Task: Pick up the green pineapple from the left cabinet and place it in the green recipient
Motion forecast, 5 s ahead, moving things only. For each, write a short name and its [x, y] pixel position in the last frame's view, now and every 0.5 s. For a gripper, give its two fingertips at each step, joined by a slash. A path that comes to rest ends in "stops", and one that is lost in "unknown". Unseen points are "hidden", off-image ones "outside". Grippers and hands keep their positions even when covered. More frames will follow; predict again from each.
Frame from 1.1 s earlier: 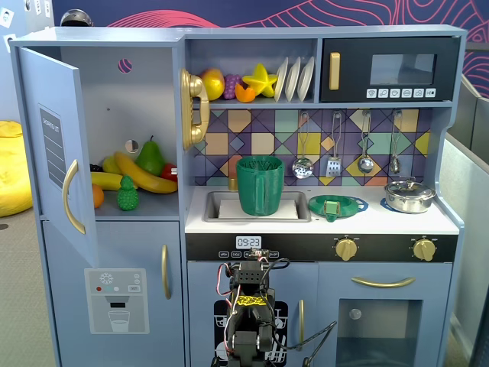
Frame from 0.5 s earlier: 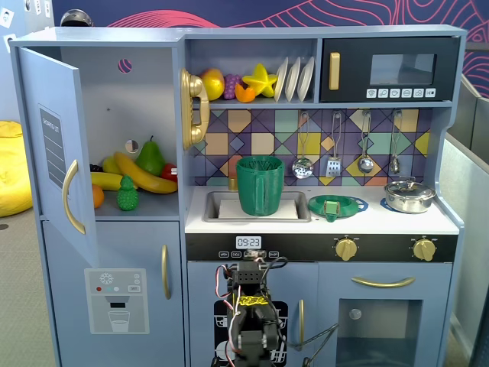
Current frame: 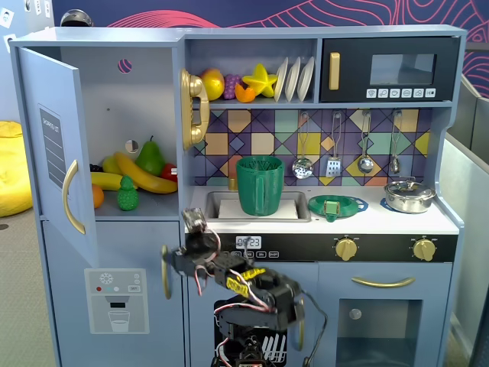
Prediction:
green pineapple: [128, 194] [128, 194] [128, 194] [128, 194] [128, 194] [139, 178] [195, 146] [251, 132] hidden hidden hidden
gripper: [176, 252]/[173, 254] [155, 204]/[141, 209] [158, 197]/[140, 203] [149, 196]/[132, 201] [139, 196]/[126, 199] [134, 179]/[127, 183] [218, 133]/[209, 135] [281, 135]/[273, 135] [274, 143]/[263, 142] [271, 147]/[257, 146] [261, 155]/[247, 155]

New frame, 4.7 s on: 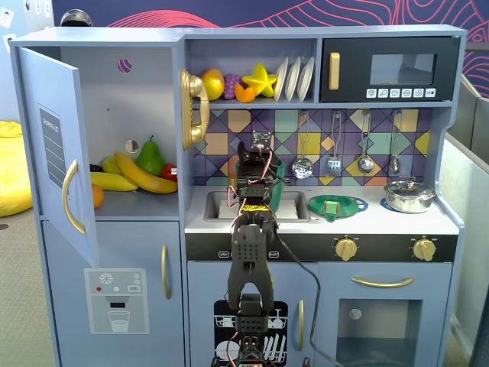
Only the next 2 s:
gripper: [271, 145]/[256, 144] [265, 192]/[252, 191] [269, 291]/[265, 290] [263, 330]/[258, 329] [260, 340]/[254, 340]

